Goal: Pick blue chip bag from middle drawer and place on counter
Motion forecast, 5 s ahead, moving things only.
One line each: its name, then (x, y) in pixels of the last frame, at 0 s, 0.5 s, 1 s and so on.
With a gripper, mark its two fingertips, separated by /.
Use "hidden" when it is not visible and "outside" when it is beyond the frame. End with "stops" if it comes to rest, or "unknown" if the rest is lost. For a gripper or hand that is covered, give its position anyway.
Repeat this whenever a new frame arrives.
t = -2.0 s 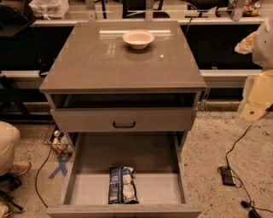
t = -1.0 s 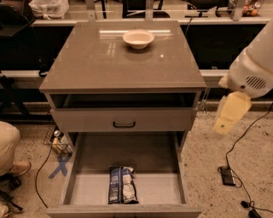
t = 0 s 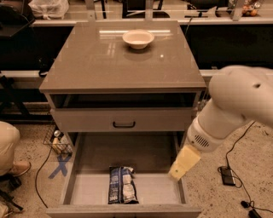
robot gripper: (172, 179)/(174, 163) (165, 188)/(169, 170) (161, 189)/(165, 172) (145, 183)/(151, 168) (127, 177)/(137, 165) (116, 176)/(129, 165) (110, 175)/(125, 165) (108, 177)/(124, 167) (107, 178)/(124, 169) (106, 180)/(124, 171) (106, 181)/(125, 173)

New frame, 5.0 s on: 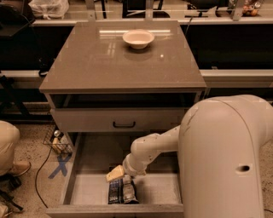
blue chip bag: (122, 186) (122, 186) (121, 186) (126, 183) (130, 181) (138, 179) (152, 176) (154, 175) (167, 168) (180, 160) (186, 153)
robot gripper: (106, 181)/(125, 173) (105, 181)/(123, 175) (108, 181)/(120, 177) (115, 178)/(125, 174) (123, 175)/(129, 172) (133, 171)/(136, 169) (147, 168)/(150, 166) (149, 167)/(152, 165) (162, 161)/(165, 159) (174, 154)/(177, 152) (182, 148)/(185, 146)

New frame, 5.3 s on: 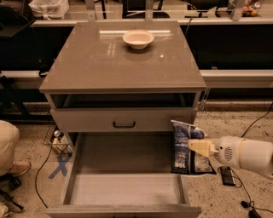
blue chip bag: (191, 149) (205, 130) (213, 116) (212, 96) (212, 61) (201, 49) (187, 47) (174, 50) (166, 49) (161, 48) (154, 47)
robot gripper: (186, 144)/(190, 142) (200, 126)/(204, 124) (208, 113)/(212, 111) (206, 93)/(211, 91) (206, 57)/(211, 56) (194, 44)/(198, 43) (179, 41)/(184, 40) (166, 43)/(170, 42) (157, 42)/(162, 41) (152, 41)/(156, 40) (145, 40)/(149, 38)

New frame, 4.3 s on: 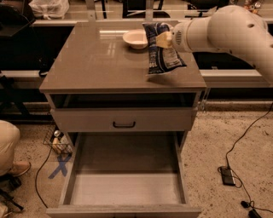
blue chip bag: (163, 49) (156, 47) (151, 50) (148, 53) (151, 53) (158, 48) (156, 42) (148, 36) (141, 39) (135, 47) (129, 54)
robot gripper: (154, 41)/(158, 40) (147, 40)/(151, 39) (142, 42)/(146, 40) (138, 45)/(145, 42) (126, 49)/(148, 37) (124, 47)/(148, 33) (119, 44)/(142, 30) (110, 42)/(134, 27) (104, 47)/(128, 31) (100, 55)/(124, 38) (96, 63)/(120, 45)

